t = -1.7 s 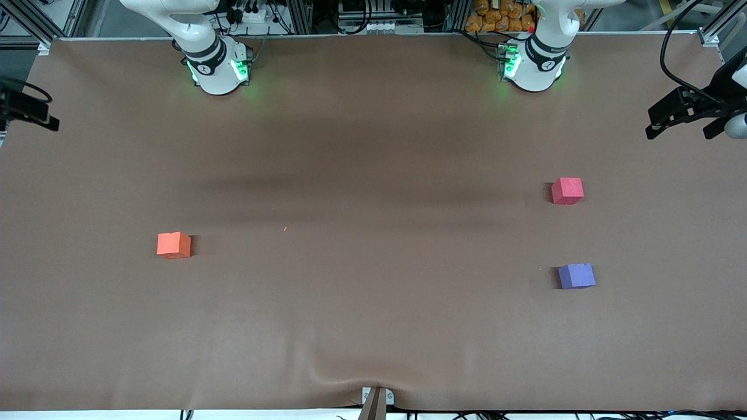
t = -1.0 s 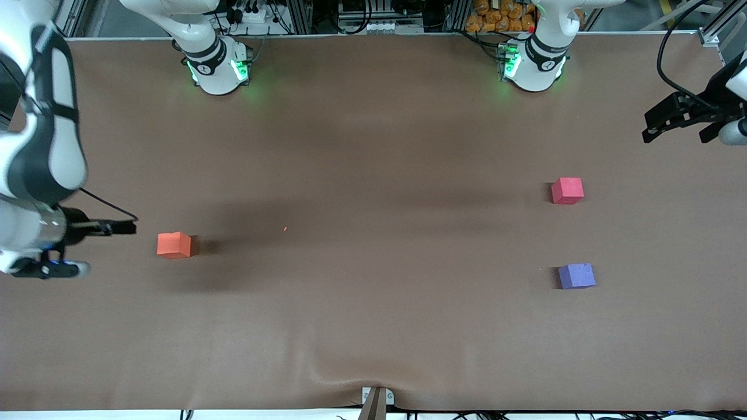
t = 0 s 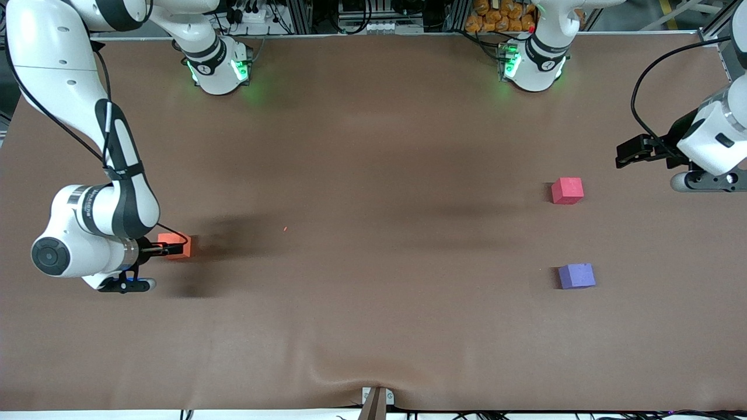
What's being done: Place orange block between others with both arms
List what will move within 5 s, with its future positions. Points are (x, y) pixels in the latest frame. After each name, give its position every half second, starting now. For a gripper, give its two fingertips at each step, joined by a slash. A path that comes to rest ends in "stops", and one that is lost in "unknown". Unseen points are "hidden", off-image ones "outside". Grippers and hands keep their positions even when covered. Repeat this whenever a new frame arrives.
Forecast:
orange block: (174, 245) (174, 245) (175, 246) (184, 254) (249, 251) (330, 226) (383, 205) stops
robot's left gripper: (619, 165)/(665, 164) (610, 168)/(655, 167) (604, 169)/(647, 168) (600, 171)/(642, 171) (597, 178)/(639, 178) (593, 180)/(634, 180) (592, 180)/(633, 180) (591, 176)/(632, 177) (553, 175)/(594, 173) (441, 181)/(479, 175) (382, 193)/(415, 192)
robot's right gripper: (148, 248)/(179, 248) (153, 247)/(184, 246) (158, 247)/(184, 245) (162, 257)/(181, 255) (234, 252)/(253, 252) (333, 217)/(351, 217) (371, 200)/(389, 200) (373, 201)/(400, 202) (368, 202)/(400, 204) (244, 160)/(283, 164) (106, 124)/(149, 124)

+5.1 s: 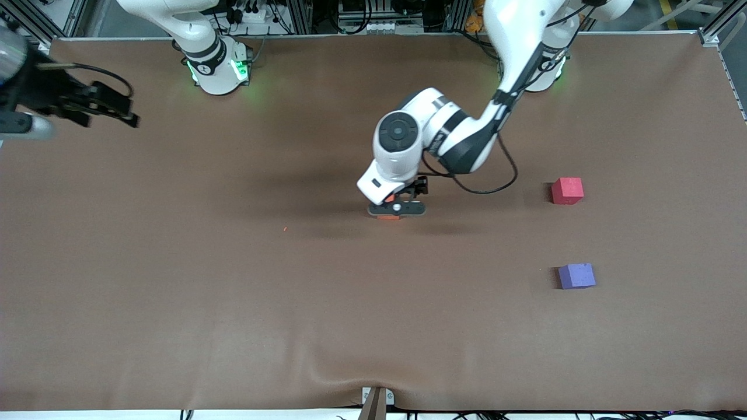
orange block: (389, 207) (389, 207) (389, 207) (415, 219) (437, 229) hidden (565, 222) (571, 227) (568, 231) stops
robot's left gripper: (379, 194)/(412, 194) (365, 203)/(396, 205) (371, 203)/(401, 205) (380, 204)/(399, 205) (435, 230)/(456, 228) (530, 224)/(551, 222) (562, 216)/(582, 215) (561, 225)/(580, 225) (561, 228)/(579, 228) (558, 230)/(576, 230) (556, 237)/(586, 236)
robot's right gripper: (90, 122)/(135, 122) (37, 122)/(86, 118) (31, 123)/(80, 118) (27, 124)/(78, 120) (32, 127)/(82, 122) (33, 127)/(83, 122) (35, 128)/(85, 124) (38, 129)/(88, 124) stops

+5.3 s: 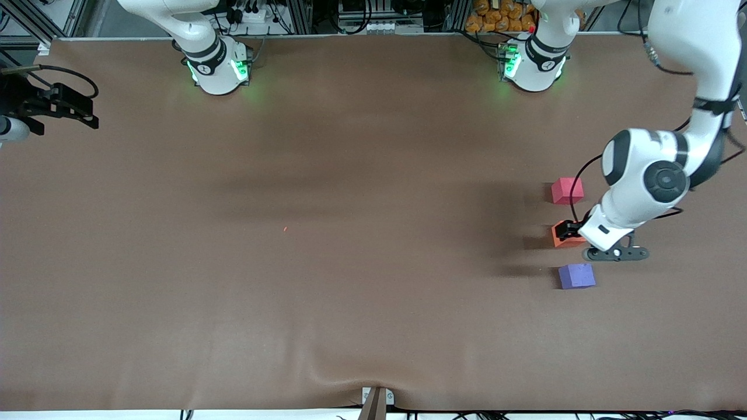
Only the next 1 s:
robot's left gripper: (563, 238)/(598, 237) (599, 215)/(648, 215) (624, 166)/(681, 165)

